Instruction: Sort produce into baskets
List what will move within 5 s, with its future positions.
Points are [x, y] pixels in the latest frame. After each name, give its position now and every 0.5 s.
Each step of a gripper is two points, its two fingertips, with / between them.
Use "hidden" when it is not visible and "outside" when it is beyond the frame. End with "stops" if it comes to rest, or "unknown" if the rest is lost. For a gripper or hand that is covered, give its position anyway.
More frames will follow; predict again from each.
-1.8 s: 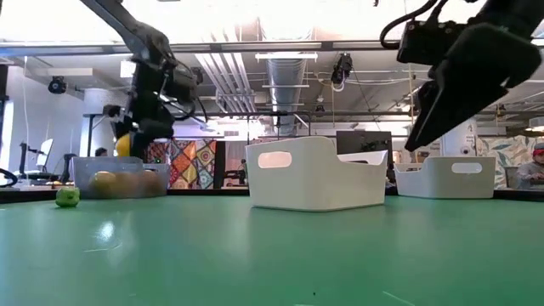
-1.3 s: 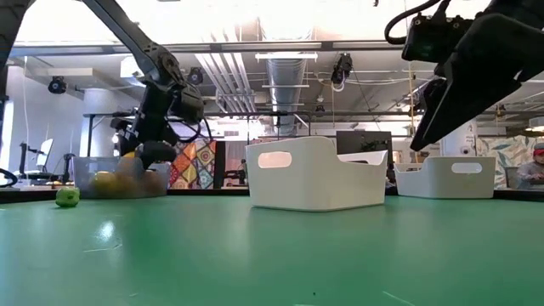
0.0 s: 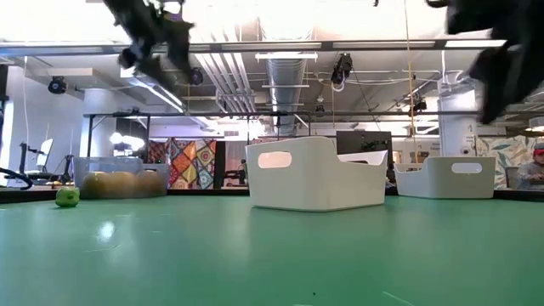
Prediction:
white plastic basket: [316, 174] [316, 174] [316, 174] [316, 174] [316, 174] [316, 174] [312, 174] [306, 173] [302, 172] stops
robot's left gripper: [174, 92]/[193, 86] outside outside outside outside outside [212, 79]/[230, 71] [209, 96]/[229, 88] [240, 117]/[248, 106] [247, 139]/[255, 133] [268, 145]/[268, 147]
robot's right gripper: [520, 97]/[490, 120] outside outside outside outside [378, 103]/[379, 102] [327, 154]/[336, 151] [312, 152]/[320, 158] [288, 182]/[296, 181] [274, 162]/[287, 164] [305, 106]/[314, 118]

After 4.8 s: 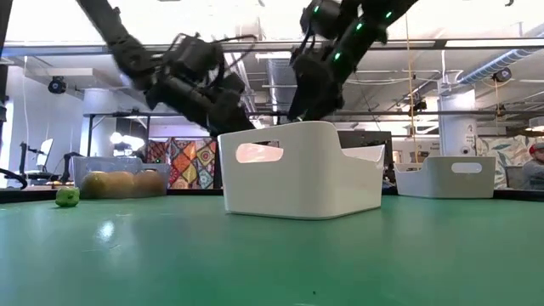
yellow lemon: hidden hidden hidden hidden hidden hidden [213, 123] [174, 137] [134, 150] [116, 167] [113, 183]
robot's left gripper: [264, 147]/[268, 143] [261, 164]/[252, 169] [262, 173]/[253, 176] [282, 170]/[270, 174] [281, 192]/[268, 199] [273, 190]/[266, 193] [224, 131]/[219, 129] [151, 130]/[158, 131] [122, 154]/[134, 156] [124, 160]/[138, 162] [143, 128]/[162, 120]
robot's right gripper: [290, 120]/[301, 127] [348, 112]/[358, 123] [375, 118]/[388, 128] [375, 118]/[388, 128] [373, 116]/[388, 129] [369, 114]/[385, 126] stops

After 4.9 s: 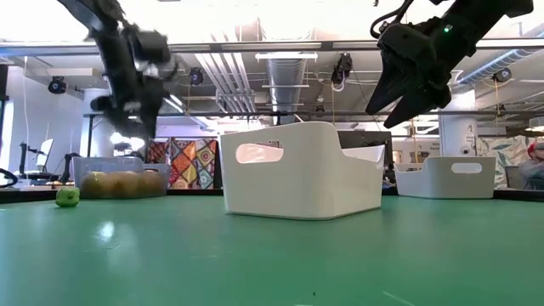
white plastic basket: [300, 172] [300, 172] [300, 172] [300, 172] [300, 172] [300, 172] [287, 172] [254, 172] stops
small green pepper: [67, 197] [67, 197] [67, 197] [67, 197] [126, 166] [185, 135] [244, 116] [303, 115] [394, 134] [408, 189] [414, 196]
robot's left gripper: [132, 142]/[152, 141] [115, 96]/[121, 69] [75, 155]/[99, 146] [48, 191]/[84, 193] [54, 210]/[82, 212] [137, 171]/[140, 171] [245, 111]/[246, 109] [306, 120]/[308, 119] [406, 135]/[407, 134] [420, 191]/[426, 187] [384, 167]/[393, 158]
robot's right gripper: [368, 113]/[384, 126] [368, 113]/[384, 126] [363, 113]/[382, 121] [349, 101]/[368, 112] [351, 103]/[369, 108] [360, 91]/[369, 93] [400, 159]/[408, 155] [367, 138]/[374, 134] [469, 109]/[469, 109] [488, 130]/[482, 124] [458, 147]/[448, 136]

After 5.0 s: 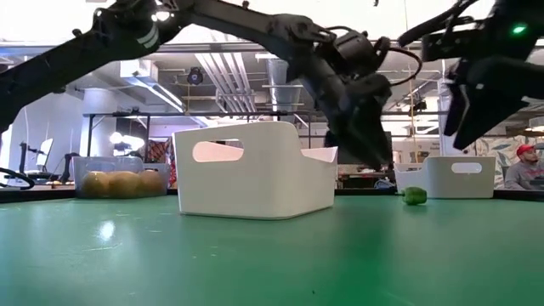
white plastic basket: [254, 172] [243, 172] [239, 172] stops
small green pepper: [414, 196] [414, 196] [414, 196] [407, 189] [396, 177] [419, 145] hidden hidden hidden hidden hidden
robot's left gripper: [384, 167]/[393, 158] [349, 172]/[354, 168] [301, 111]/[304, 104] [240, 23]/[236, 9] [221, 21]/[220, 9] [235, 28]/[236, 18] [234, 28]/[235, 19] [234, 29]/[235, 19] [234, 30]/[235, 21] [244, 37]/[246, 28] [253, 43]/[256, 36]
robot's right gripper: [458, 147]/[448, 136] [427, 162]/[416, 157] [428, 178]/[420, 172] [422, 208]/[420, 203] [395, 178]/[395, 178] [417, 146]/[419, 145] [427, 181]/[428, 181] [423, 174]/[432, 168] [406, 126]/[417, 128] outside outside

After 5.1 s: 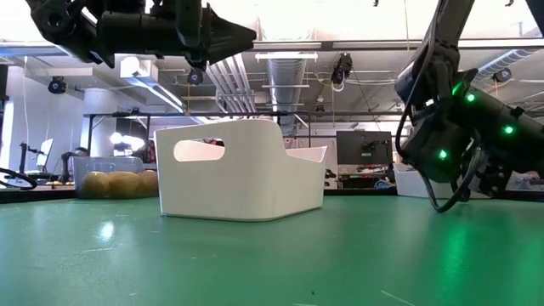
small green vegetable: hidden hidden hidden [535, 196] [500, 174] [466, 152] [428, 158] hidden hidden hidden hidden
robot's left gripper: [253, 43]/[256, 35] [253, 43]/[256, 35] [253, 43]/[256, 35] [253, 43]/[256, 35] [253, 43]/[256, 35] [254, 42]/[256, 34] [254, 42]/[256, 34] [254, 42]/[256, 34] [239, 39]/[242, 32] [232, 43]/[237, 35] [234, 25]/[236, 13]
robot's right gripper: outside outside outside outside/[535, 198] outside [467, 158]/[463, 155] [422, 162]/[426, 159] [422, 182]/[429, 178] [410, 157]/[420, 152] [406, 112]/[412, 115] outside

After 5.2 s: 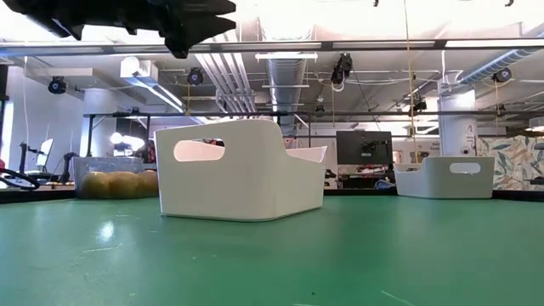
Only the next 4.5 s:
robot's left gripper: [235, 21]/[235, 7] [229, 5]/outside [226, 17]/outside [225, 13]/outside [221, 28]/[214, 11] [209, 50]/[201, 36] [209, 2]/outside outside outside outside
robot's right gripper: outside outside outside outside outside [427, 118]/[432, 115] [433, 160]/[440, 156] [428, 181]/[439, 176] [416, 166]/[433, 159] [369, 107]/[384, 109]

